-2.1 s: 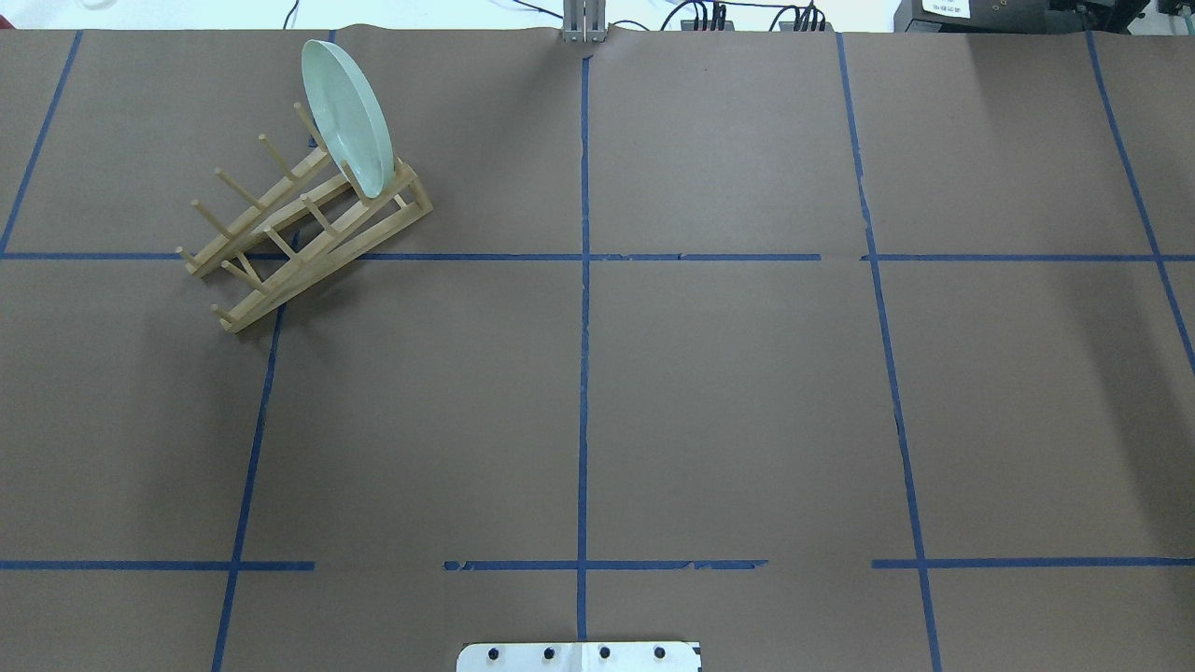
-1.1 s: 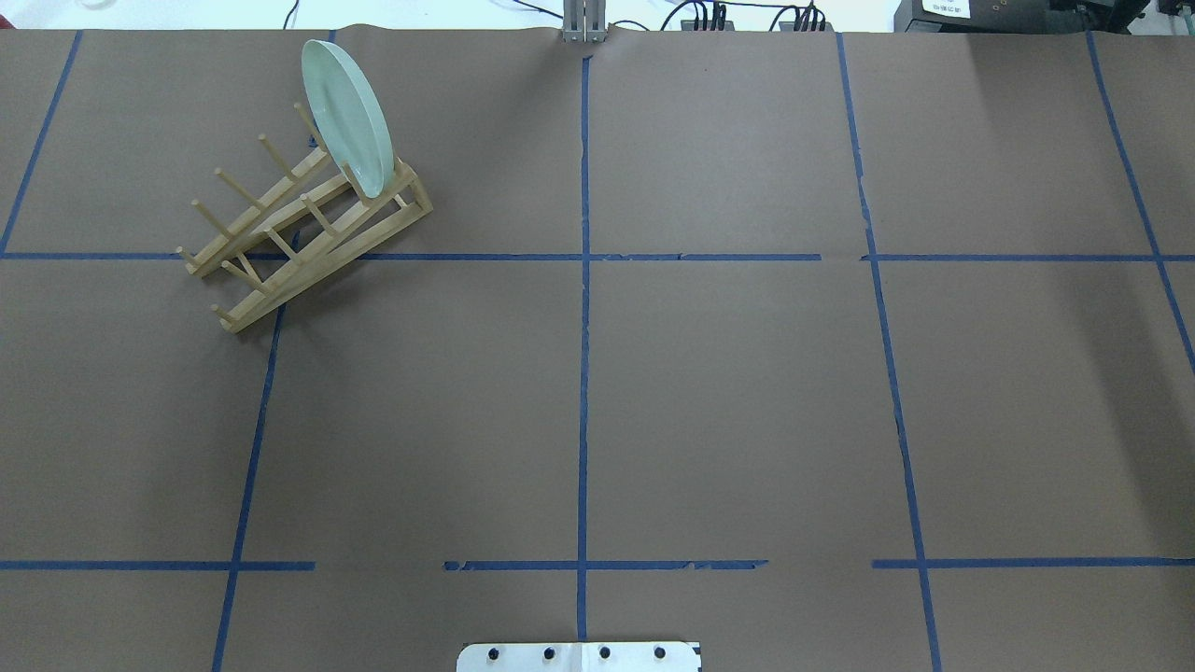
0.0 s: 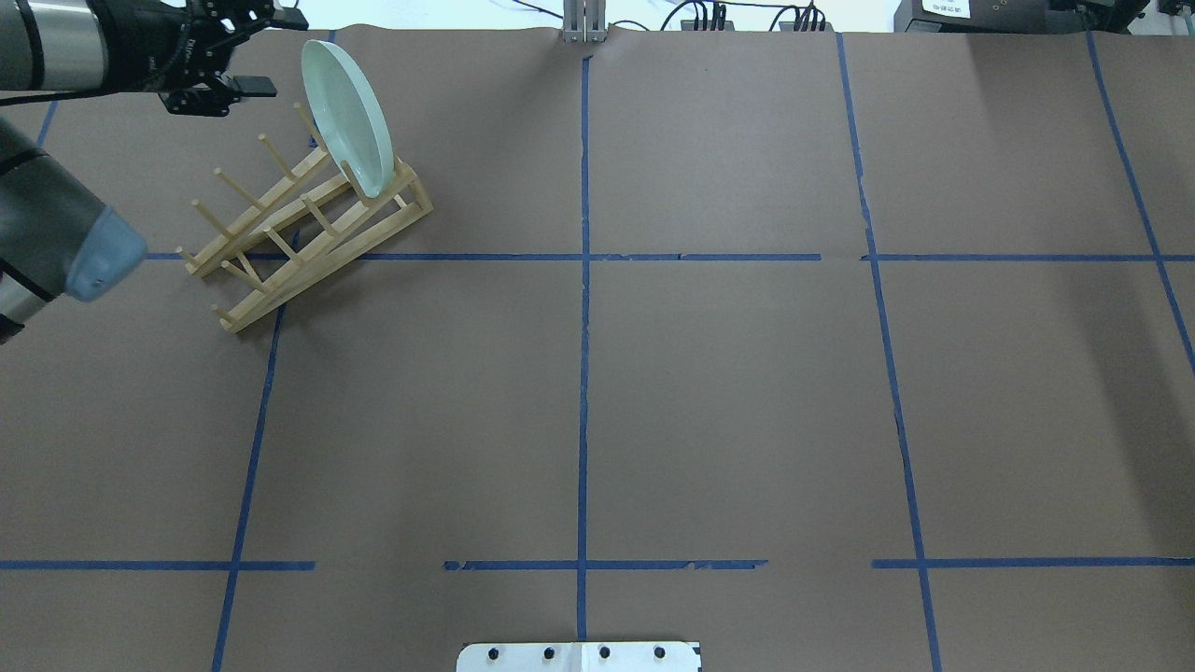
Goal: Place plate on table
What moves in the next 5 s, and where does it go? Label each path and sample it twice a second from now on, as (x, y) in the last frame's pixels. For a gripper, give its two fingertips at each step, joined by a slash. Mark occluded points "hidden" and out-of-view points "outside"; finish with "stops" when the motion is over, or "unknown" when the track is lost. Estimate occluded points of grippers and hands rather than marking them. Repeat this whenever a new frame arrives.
robot's left gripper: (263, 84)/(294, 25) (324, 103)/(349, 44) (342, 98)/(358, 58) (351, 88)/(360, 69) (354, 83)/(359, 72) stops

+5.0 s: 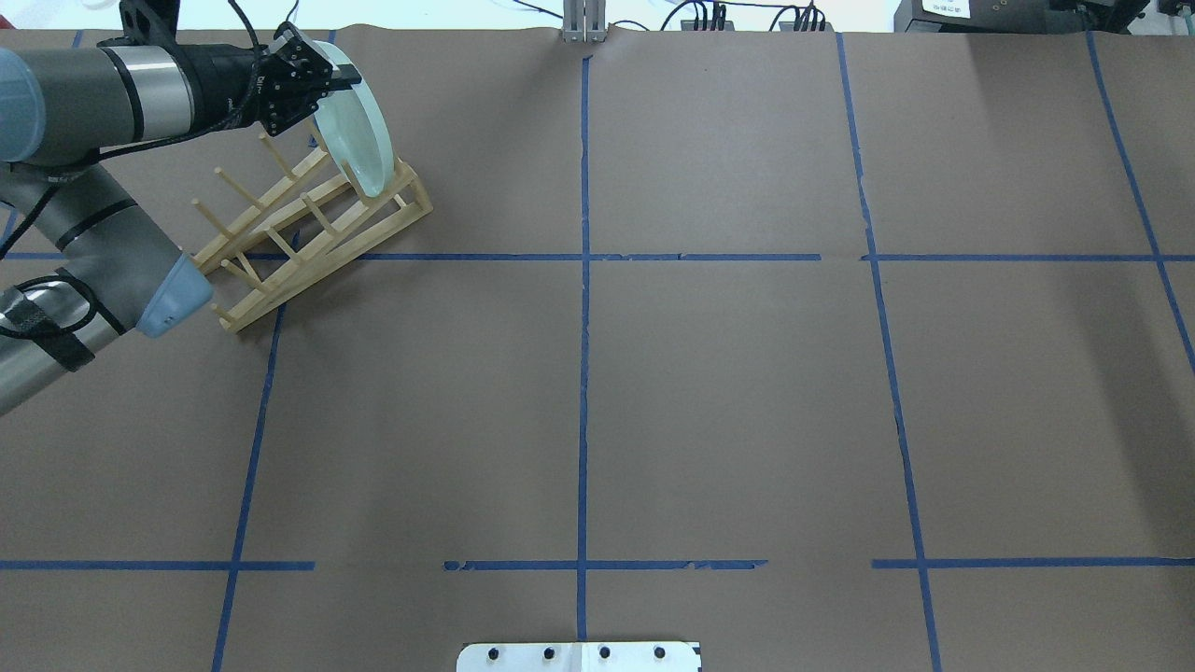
pale green plate: (347, 118) (348, 120) (336, 113) (314, 88) (260, 41) (267, 42) (344, 138) (412, 251) (424, 280) (440, 323) (452, 349)
robot's left gripper: (355, 79)/(356, 78) (350, 74)/(350, 73) (336, 78)/(336, 76) (301, 39)/(301, 37) outside outside (380, 67)/(381, 66) (483, 230)/(485, 230) (500, 322)/(502, 323) (508, 366)/(509, 366) (495, 347)/(541, 370)

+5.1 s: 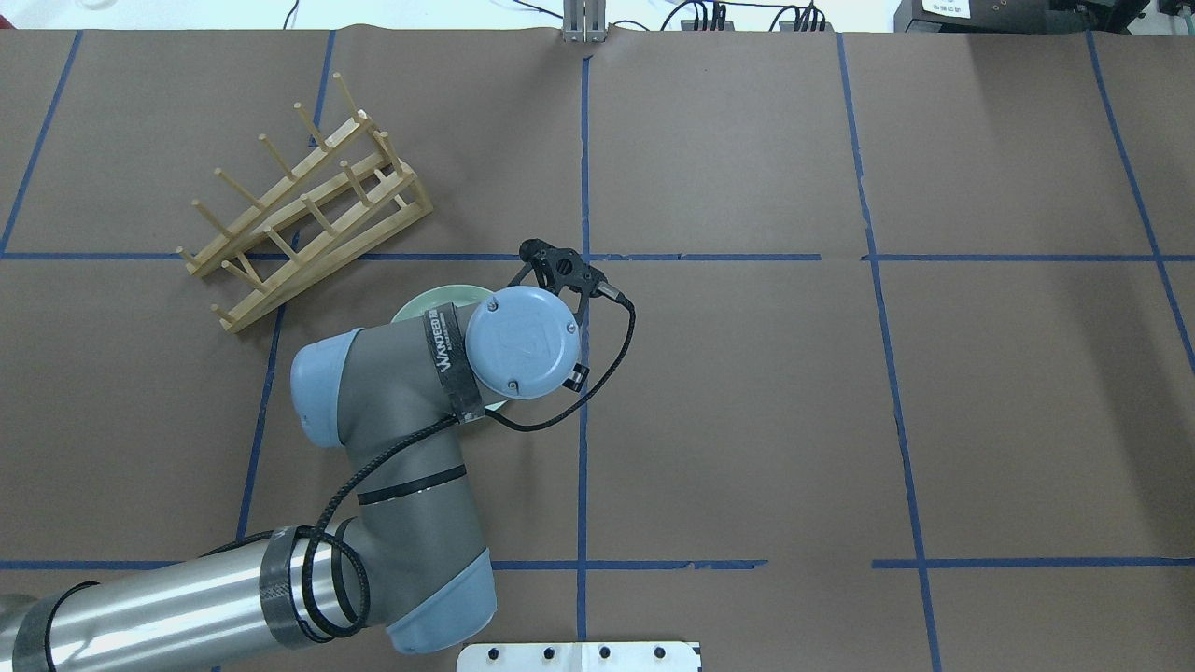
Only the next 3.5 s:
robot's left gripper: (489, 336)/(547, 365) (430, 214)/(509, 241) (154, 73)/(236, 94) outside outside outside outside outside

